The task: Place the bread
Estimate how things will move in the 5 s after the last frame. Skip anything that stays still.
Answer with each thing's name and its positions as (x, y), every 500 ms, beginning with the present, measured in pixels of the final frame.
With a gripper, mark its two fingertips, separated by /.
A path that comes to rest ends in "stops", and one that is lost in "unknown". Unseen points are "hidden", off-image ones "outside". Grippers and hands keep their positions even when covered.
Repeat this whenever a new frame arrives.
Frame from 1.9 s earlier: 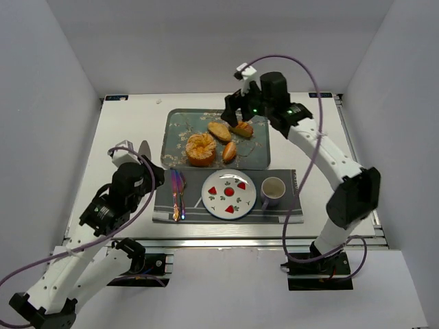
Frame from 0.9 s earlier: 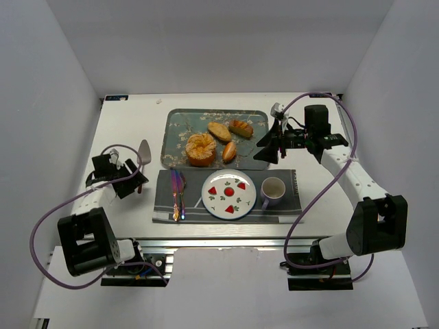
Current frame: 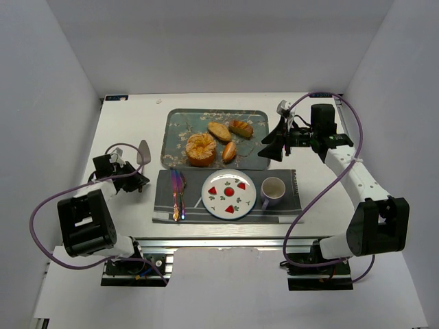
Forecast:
metal cake server with wooden handle: (143, 163) (152, 133) (222, 137) (245, 136) (238, 142) (231, 146) (229, 151) (233, 158) (238, 159) (235, 157) (231, 157)
robot's left gripper: (147, 181)/(148, 180) (157, 157)/(158, 157) (223, 156)/(224, 155) (241, 150)/(243, 150) (233, 147)/(235, 146) (222, 160)/(223, 159) (220, 165)/(222, 165) (226, 174)/(228, 173) (232, 172)/(234, 171) (229, 169)/(231, 169) (224, 172)/(226, 171)
robot's right gripper: (257, 153)/(261, 142) (262, 144)/(264, 139) (278, 120)/(279, 120) (281, 124)/(282, 124) (282, 125)/(282, 124) (282, 125)/(283, 125) (282, 126)/(282, 126) stops

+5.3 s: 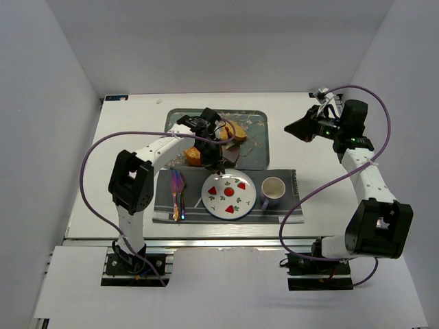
metal cake server with wooden handle: (227, 159) (229, 151) (230, 142) (231, 140) (230, 142) (225, 162) (219, 181) (210, 195) (194, 195) (148, 169) (139, 162)
thick yellow bread slice: (235, 132) (236, 130) (237, 126) (237, 126) (237, 129) (235, 149) (232, 168) (230, 184) (227, 192) stops
robot's left gripper: (221, 173)/(223, 173) (226, 165)/(228, 165) (230, 158)/(232, 158) (234, 157)/(236, 156) (231, 162)/(233, 162) (235, 154)/(237, 153) (214, 187)/(215, 187) (203, 224)/(204, 224) (183, 213)/(185, 214) (149, 183)/(150, 182) (142, 178)/(145, 176)
robot's right gripper: (284, 128)/(285, 127) (286, 128)/(286, 128) (286, 128)/(287, 128) (287, 129)/(287, 129) (288, 129)/(288, 129) (287, 129)/(288, 129) (286, 131)/(287, 131) (286, 132)/(286, 132) (286, 133)/(286, 132) (286, 134)/(286, 133) (284, 141)/(286, 139)

